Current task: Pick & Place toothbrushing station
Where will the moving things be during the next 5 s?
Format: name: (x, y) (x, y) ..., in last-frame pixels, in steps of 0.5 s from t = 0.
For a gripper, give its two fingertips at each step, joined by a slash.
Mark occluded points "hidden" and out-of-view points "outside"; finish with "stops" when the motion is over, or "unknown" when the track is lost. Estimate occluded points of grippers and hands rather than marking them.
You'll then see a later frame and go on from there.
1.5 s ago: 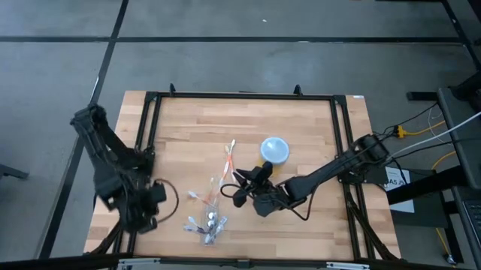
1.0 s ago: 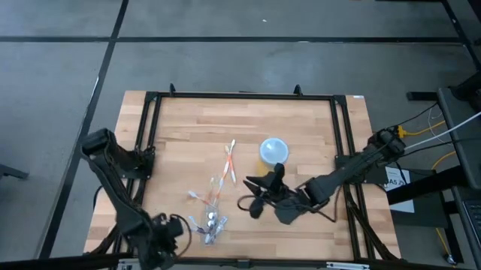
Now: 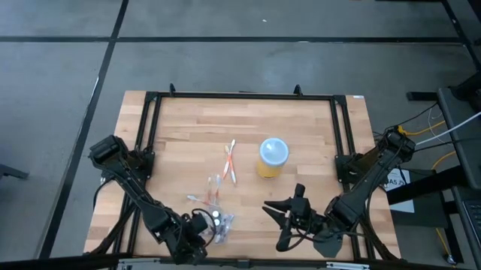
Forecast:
orange and white toothbrush: (228, 159) (228, 159) (228, 159) (228, 159) (228, 159) (228, 159) (228, 159) (228, 159) (228, 159) (227, 157) (232, 147)
robot's left gripper: (205, 243)/(205, 243) (197, 245)/(197, 246) (192, 239)/(192, 240) (208, 193)/(208, 195) (217, 152)/(218, 153) (225, 145)/(230, 148) (232, 148)/(237, 150) (231, 147)/(236, 149) (231, 149)/(236, 151) (233, 146)/(233, 146) (239, 134)/(239, 134)
robot's right gripper: (263, 207)/(265, 202) (263, 207)/(265, 202) (263, 206)/(265, 202) (267, 197)/(270, 192) (276, 184)/(278, 180) (278, 181)/(280, 177) (278, 181)/(280, 177) (277, 183)/(279, 179) (278, 186)/(280, 181) (280, 186)/(282, 182) (281, 189)/(284, 184)

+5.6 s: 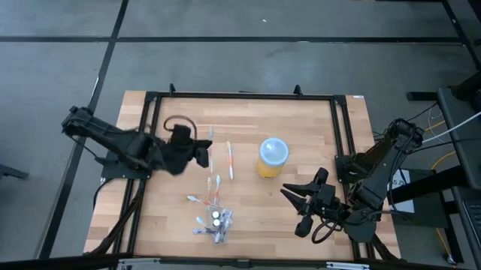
orange and white toothbrush: (211, 149) (212, 175) (211, 185) (212, 194) (212, 194) (212, 192) (211, 194) stops
robot's left gripper: (212, 140)/(212, 140) (212, 167)/(212, 167) (207, 174)/(207, 174) (214, 189)/(214, 189) (212, 188)/(213, 188) (210, 185)/(211, 186) (211, 186)/(213, 189) (210, 185)/(215, 191) (205, 143)/(210, 146) (217, 131)/(223, 133) (224, 140)/(230, 142)
robot's right gripper: (281, 189)/(283, 184) (279, 194)/(281, 189) (278, 198)/(280, 193) (277, 202)/(279, 197) (277, 203)/(278, 198) (277, 205)/(278, 200) (277, 205)/(278, 200) (277, 207)/(278, 202) (278, 204)/(279, 199) (286, 202)/(287, 197) (288, 204)/(290, 198)

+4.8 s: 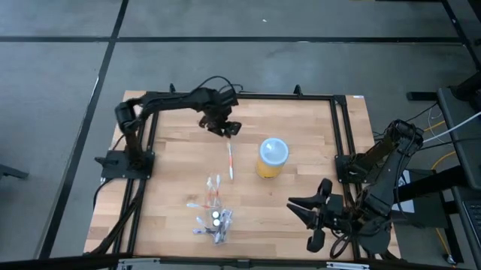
orange and white toothbrush: (230, 160) (230, 160) (230, 160) (230, 160) (230, 160) (231, 160) (231, 159) (231, 160) (229, 161) (228, 163) (223, 176)
robot's left gripper: (224, 135)/(231, 137) (226, 136)/(232, 137) (228, 139)/(235, 139) (223, 140)/(230, 140) (226, 141)/(232, 141) (229, 141)/(231, 141) (232, 141)/(232, 141) (234, 136)/(234, 136) (229, 136)/(229, 136) (230, 153)/(230, 153) (218, 174)/(218, 174)
robot's right gripper: (287, 205)/(289, 199) (288, 204)/(290, 198) (288, 205)/(290, 200) (289, 206)/(291, 200) (291, 207)/(292, 202) (292, 209)/(293, 203) (295, 213)/(296, 208) (295, 218)/(296, 213) (295, 221)/(296, 215) (294, 225)/(295, 220) (294, 227)/(295, 221)

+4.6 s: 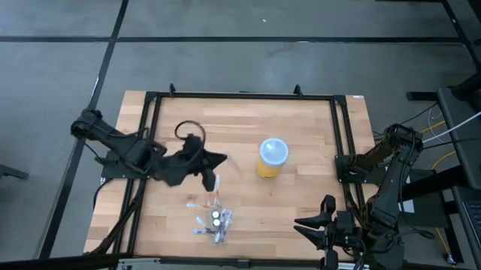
orange and white toothbrush: (228, 165) (221, 180) (214, 194) (209, 203) stops
robot's left gripper: (227, 157)/(228, 157) (218, 180)/(218, 180) (211, 197)/(211, 198) (207, 201)/(207, 201) (205, 202)/(205, 202) (205, 197)/(205, 197) (202, 197)/(202, 197) (203, 198)/(203, 198) (203, 193)/(207, 197) (203, 179)/(209, 187) (234, 156)/(234, 166)
robot's right gripper: (294, 226)/(295, 220) (294, 227)/(295, 221) (293, 225)/(293, 219) (289, 224)/(290, 219) (294, 222)/(294, 217) (294, 222)/(294, 217) (294, 222)/(294, 217) (294, 223)/(294, 217) (296, 226)/(296, 220) (304, 229)/(304, 223) (334, 200)/(333, 195)

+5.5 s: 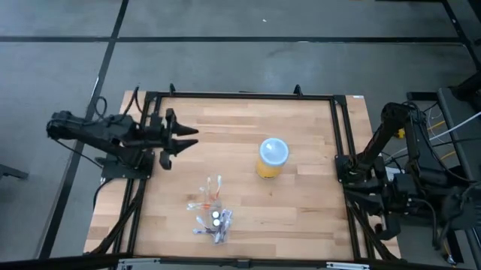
robot's left gripper: (200, 131)/(199, 140) (189, 136)/(189, 143) (187, 141)/(186, 148) (189, 146)/(188, 153) (189, 140)/(190, 146) stops
robot's right gripper: (344, 190)/(344, 186) (338, 170)/(339, 166) (337, 168)/(337, 164) (335, 168)/(335, 164) (333, 164)/(333, 160) (327, 172)/(328, 168) (327, 182)/(327, 179) (312, 199)/(311, 196) (299, 187)/(297, 184) (301, 181)/(299, 178) (303, 176)/(301, 173)

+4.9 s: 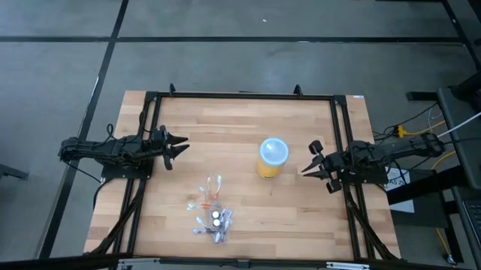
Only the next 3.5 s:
robot's right gripper: (303, 175)/(302, 172) (305, 173)/(304, 169) (302, 155)/(302, 151) (302, 157)/(302, 154) (302, 152)/(302, 149) stops

